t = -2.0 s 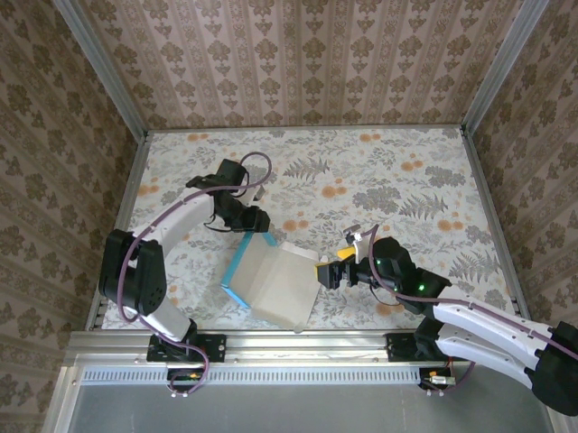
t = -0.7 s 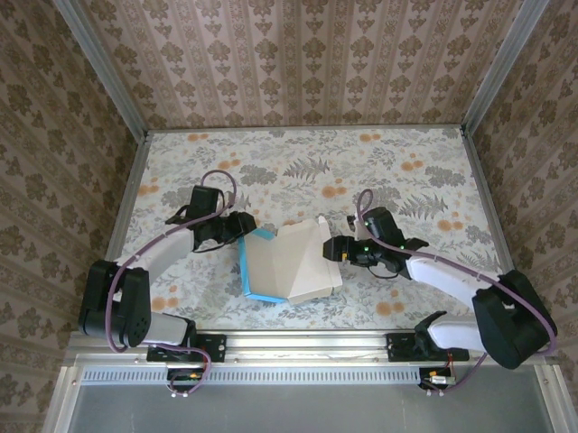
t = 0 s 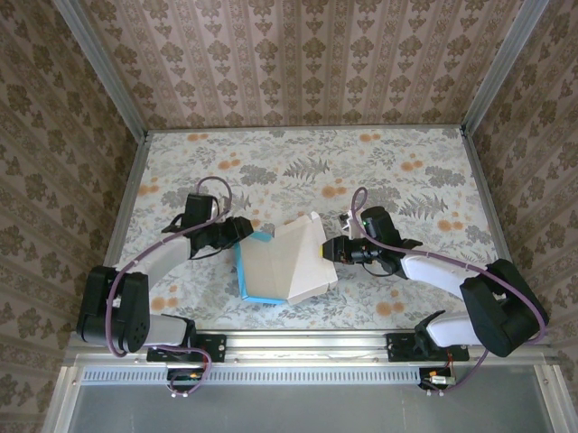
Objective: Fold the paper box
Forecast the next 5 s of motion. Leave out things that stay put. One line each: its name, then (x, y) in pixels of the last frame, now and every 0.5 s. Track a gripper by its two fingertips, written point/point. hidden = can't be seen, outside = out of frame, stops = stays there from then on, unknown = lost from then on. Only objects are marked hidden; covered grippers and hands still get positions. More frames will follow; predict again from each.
blue and white paper box: (287, 262) (286, 258) (301, 252) (310, 255) (312, 259) (312, 263) (312, 263) (312, 263) (310, 264) stops
robot's left gripper: (245, 234)/(253, 230) (240, 228)/(251, 223) (257, 199)/(266, 204) (280, 190)/(284, 202) (295, 204)/(295, 215) (297, 216)/(297, 217) (296, 216)/(296, 216) (286, 222)/(286, 222) (278, 225)/(278, 226) (277, 226)/(277, 226) (274, 229)/(277, 231)
robot's right gripper: (319, 252)/(324, 252) (321, 245)/(322, 245) (330, 226)/(330, 225) (332, 232)/(332, 231) (331, 233)/(332, 233) (333, 234)/(333, 233) (330, 233)/(339, 226) (355, 240)/(370, 236) (353, 242)/(365, 240) (349, 247)/(356, 246) (350, 249)/(351, 249)

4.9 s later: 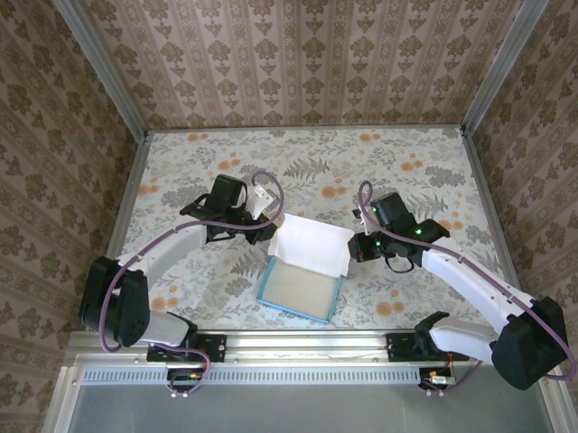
blue and white paper box: (306, 267) (308, 266) (311, 259) (314, 236) (314, 220) (314, 226) (313, 234) (313, 240) (312, 243) stops
robot's left gripper: (275, 227)/(277, 229) (273, 231)/(275, 232) (277, 225)/(277, 225) (278, 208)/(278, 208) (277, 193)/(278, 193) (278, 206)/(279, 206) (276, 218)/(277, 218) (278, 228)/(279, 228) (277, 234)/(277, 234) stops
robot's right gripper: (350, 249)/(351, 249) (351, 248)/(351, 248) (352, 239)/(352, 239) (350, 212)/(351, 212) (347, 197)/(348, 197) (347, 205)/(348, 205) (346, 212)/(347, 212) (347, 221)/(349, 221) (346, 231)/(353, 231) (350, 237)/(368, 237) (319, 223)/(336, 221)

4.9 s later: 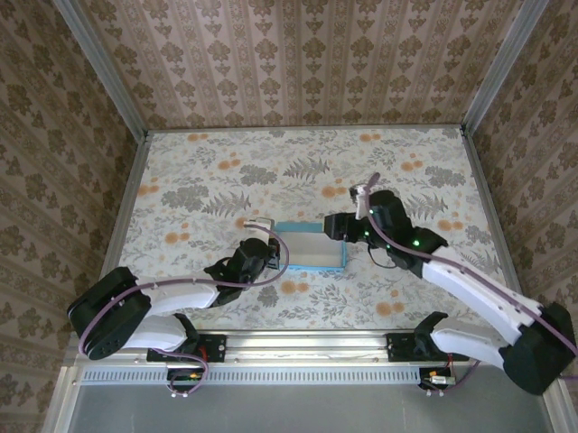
robot's left gripper: (274, 236)/(274, 236) (266, 236)/(277, 240) (248, 253)/(275, 268) (245, 252)/(268, 256) (260, 256)/(277, 257) (268, 251)/(284, 252) (273, 252)/(285, 252) (277, 254)/(284, 253) (275, 254)/(282, 254) (280, 254)/(288, 254) (280, 258)/(288, 259)
robot's right gripper: (326, 221)/(343, 219) (311, 229)/(326, 227) (311, 238)/(326, 237) (311, 248)/(325, 247) (312, 250)/(325, 249) (310, 251)/(323, 250) (310, 252)/(323, 251) (310, 254)/(323, 253) (308, 257)/(321, 255) (307, 258)/(319, 256) (317, 263)/(330, 261)

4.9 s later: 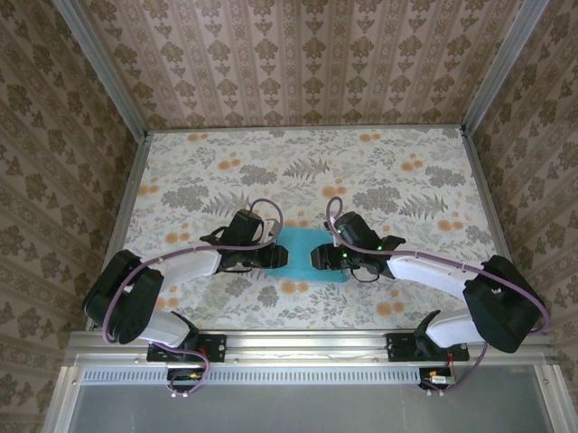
robot's left gripper: (280, 259)/(287, 259) (280, 257)/(288, 257) (256, 232)/(280, 234) (249, 246)/(272, 243) (257, 257)/(278, 253) (272, 260)/(292, 258) (275, 258)/(294, 256) (277, 241)/(295, 240) (273, 239)/(292, 235) (271, 240)/(291, 235) (266, 242)/(287, 235)
robot's right gripper: (313, 258)/(325, 257) (319, 261)/(332, 261) (333, 243)/(361, 247) (341, 249)/(369, 256) (324, 258)/(350, 264) (320, 263)/(346, 268) (319, 263)/(344, 268) (325, 252)/(350, 257) (325, 241)/(351, 247) stops

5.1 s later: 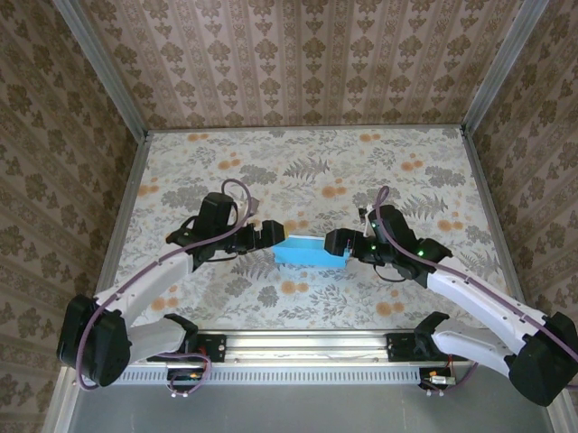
robot's left gripper: (265, 242)/(286, 235) (258, 233)/(273, 238) (260, 235)/(270, 240) (261, 235)/(269, 238) (267, 235)/(273, 237) (271, 235)/(272, 236) (273, 236)/(273, 236) (273, 237)/(274, 237) (275, 241)/(275, 241) stops
robot's right gripper: (327, 242)/(353, 248) (342, 244)/(362, 241) (350, 247)/(362, 243) (350, 245)/(358, 242) (350, 243)/(355, 242) (349, 242)/(351, 241) (348, 242)/(350, 241) (348, 242)/(349, 242) (347, 240)/(353, 238) (346, 235)/(349, 234) (348, 239)/(349, 239)

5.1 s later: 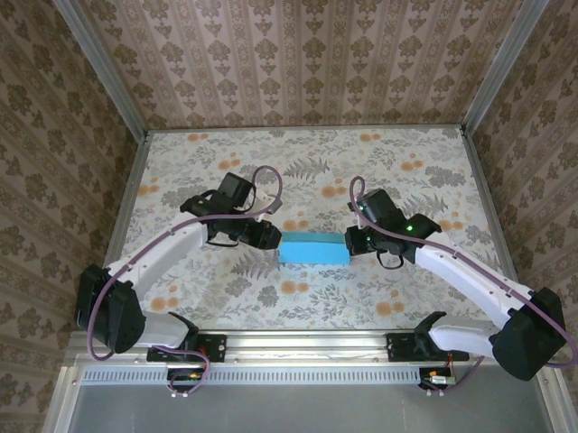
robot's left gripper: (275, 240)/(280, 242) (282, 231)/(287, 232) (286, 237)/(290, 238) (285, 241)/(289, 242) (283, 234)/(288, 236) (268, 227)/(285, 229) (251, 250)/(275, 249) (258, 245)/(281, 240) (268, 241)/(289, 235) (268, 241)/(289, 235) (268, 246)/(290, 238)
robot's right gripper: (348, 240)/(350, 240) (348, 241)/(349, 241) (348, 243)/(349, 243) (348, 245)/(349, 245) (343, 241)/(346, 241) (333, 234)/(348, 234) (332, 242)/(360, 246) (338, 239)/(365, 246) (329, 238)/(354, 245) stops

